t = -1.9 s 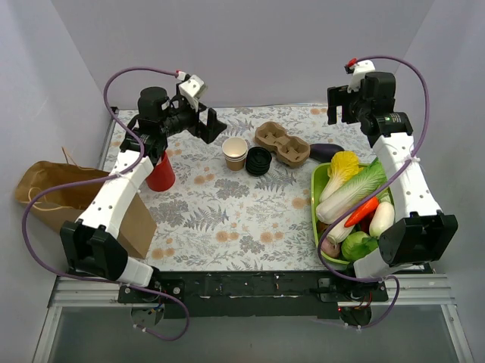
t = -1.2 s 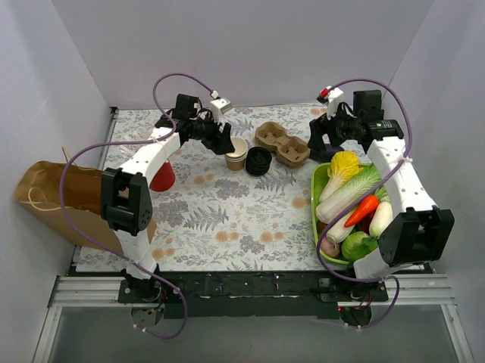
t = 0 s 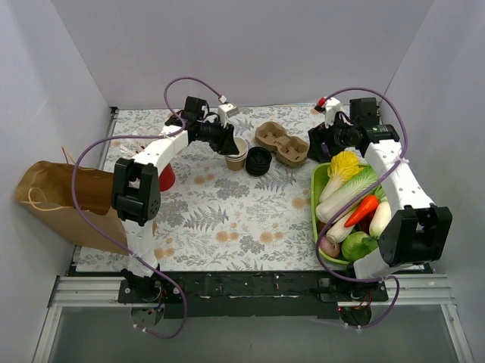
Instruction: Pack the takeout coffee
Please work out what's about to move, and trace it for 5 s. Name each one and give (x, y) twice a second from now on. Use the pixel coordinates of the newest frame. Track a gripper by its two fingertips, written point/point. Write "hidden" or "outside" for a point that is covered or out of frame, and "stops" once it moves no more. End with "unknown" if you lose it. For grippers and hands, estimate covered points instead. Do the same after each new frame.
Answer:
brown paper cup: (235, 152) (236, 152) (236, 151) (236, 151) (236, 150) (238, 155) (233, 151) (227, 152) (226, 156) (226, 156) (225, 151)
second brown paper cup: (235, 156) (235, 156) (235, 156) (235, 156) (236, 157) (238, 161) (233, 156) (228, 157) stops
robot's right gripper: (308, 154)/(325, 142) (309, 156)/(325, 144) (309, 155)/(326, 144) (309, 155)/(326, 143) (309, 156)/(325, 144) (308, 156)/(325, 144) (304, 154)/(321, 144) (249, 153)/(264, 148) (240, 147)/(253, 147) (236, 149)/(249, 149) (234, 149)/(245, 150)

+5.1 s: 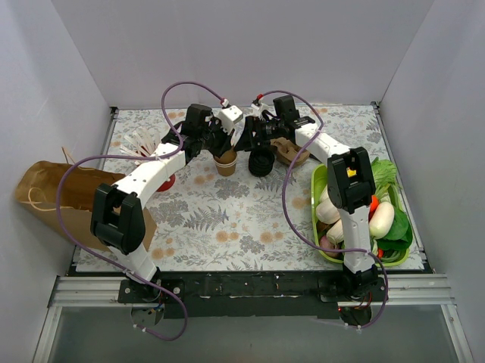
brown paper cup: (225, 150) (225, 141) (222, 155) (236, 203) (240, 219) stops
robot's left gripper: (230, 146)/(231, 147) (231, 136)/(232, 137) (226, 155)/(227, 157) (238, 212)/(239, 214) (243, 222)/(243, 224) (244, 222)/(244, 224) (248, 208)/(251, 222) (219, 143)/(235, 153) (213, 147)/(230, 152) (215, 150)/(231, 155) (215, 153)/(232, 157)
robot's right gripper: (234, 149)/(244, 149) (242, 144)/(253, 143) (261, 141)/(273, 133) (275, 157)/(288, 145) (281, 169)/(294, 156) (283, 171)/(296, 158) (282, 170)/(293, 155) (271, 167)/(273, 150) (264, 178)/(262, 162) (263, 174)/(262, 166) (262, 167)/(262, 166)

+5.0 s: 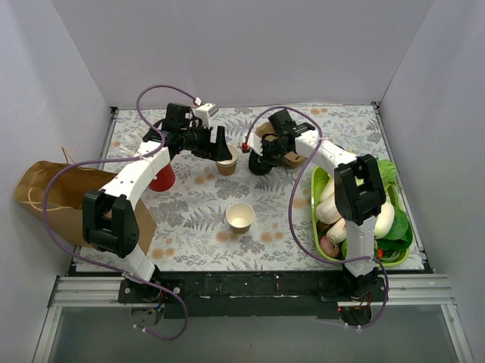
black plastic lid: (261, 158) (261, 154) (259, 144) (257, 153) (258, 156) (259, 157) (260, 157) (259, 158) (254, 162) (240, 188) (239, 207)
robot's left gripper: (215, 153)/(232, 157) (215, 155)/(231, 161) (218, 159)/(228, 180) (243, 158)/(242, 185) (249, 157)/(247, 179) (253, 151)/(251, 170) (253, 160)/(252, 168) (252, 160)/(252, 167) (245, 161)/(247, 166) (233, 186)/(235, 189) (233, 205)/(234, 206)
robot's right gripper: (262, 166)/(262, 165) (260, 162)/(260, 162) (256, 157)/(256, 156) (256, 165)/(256, 165) (257, 168)/(257, 167) (254, 170)/(254, 169) (254, 170)/(254, 170) (254, 161)/(254, 156) (275, 142)/(279, 133) (270, 184)/(273, 175) (260, 200)/(263, 188)

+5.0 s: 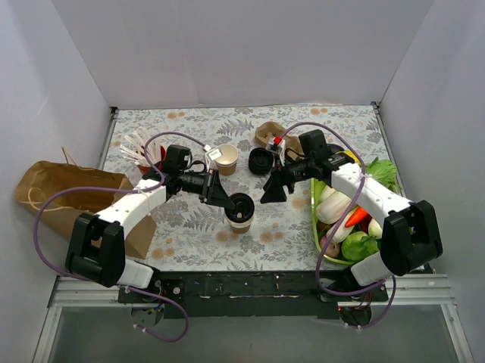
robot's left gripper: (233, 205)/(234, 206) (233, 206)/(235, 206) (232, 208)/(234, 208) (230, 208)/(234, 208) (227, 206)/(233, 206) (227, 206)/(233, 206) (229, 205)/(235, 205) (228, 203)/(234, 203) (230, 204)/(236, 205) (227, 204)/(233, 205) (224, 210)/(230, 211)
robot's right gripper: (260, 200)/(263, 188) (257, 201)/(262, 191) (253, 204)/(258, 194) (252, 205)/(257, 197) (251, 205)/(256, 197) (251, 205)/(256, 197) (251, 205)/(256, 197) (250, 206)/(255, 198) (249, 208)/(254, 200) (248, 210)/(253, 201) (242, 209)/(244, 195)

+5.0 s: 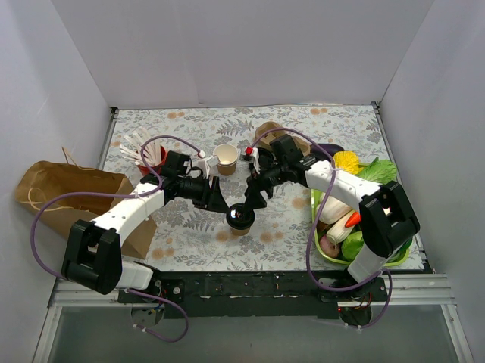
robot's left gripper: (224, 210)/(230, 211) (223, 213)/(230, 213) (223, 214)/(229, 214) (223, 217)/(229, 218) (224, 219)/(230, 219) (225, 220)/(230, 220) (227, 221)/(231, 221) (226, 223)/(230, 221) (226, 224)/(230, 221) (226, 224)/(230, 221) (226, 217)/(229, 215)
robot's right gripper: (242, 208)/(245, 195) (241, 222)/(236, 201) (240, 216)/(237, 197) (241, 224)/(235, 204) (240, 224)/(234, 203) (243, 226)/(236, 207) (243, 226)/(236, 207) (243, 226)/(235, 209) (244, 227)/(235, 210) (245, 228)/(235, 213) (245, 231)/(235, 215)

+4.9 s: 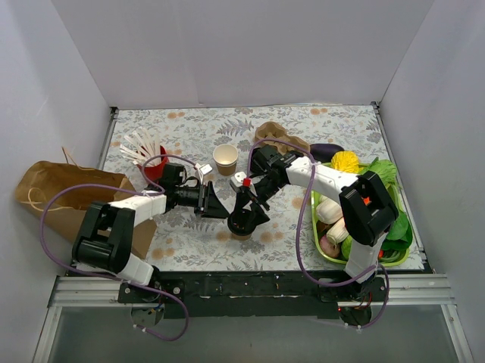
brown paper cup: (241, 225) (241, 227) (242, 228) (242, 228) (243, 229) (244, 229) (246, 229) (248, 230) (249, 228) (249, 226) (255, 219)
black plastic lid: (241, 222) (241, 223) (242, 225) (242, 225) (243, 225) (245, 225) (246, 226) (249, 227) (249, 225) (249, 222) (255, 215)
robot's left gripper: (226, 217)/(229, 215) (226, 220)/(229, 217) (226, 222)/(230, 219) (226, 214)/(229, 214) (232, 226)/(234, 226) (234, 228)/(236, 229) (235, 228)/(237, 230) (237, 229)/(240, 234) (234, 224)/(242, 237) (232, 181)/(243, 197) (212, 160)/(227, 174)
robot's right gripper: (245, 231)/(235, 215) (245, 231)/(235, 216) (247, 234)/(237, 218) (247, 233)/(237, 218) (247, 232)/(238, 217) (249, 233)/(239, 217) (249, 233)/(240, 217) (250, 234)/(241, 218) (251, 233)/(242, 218) (252, 228)/(244, 213) (259, 218)/(253, 203)

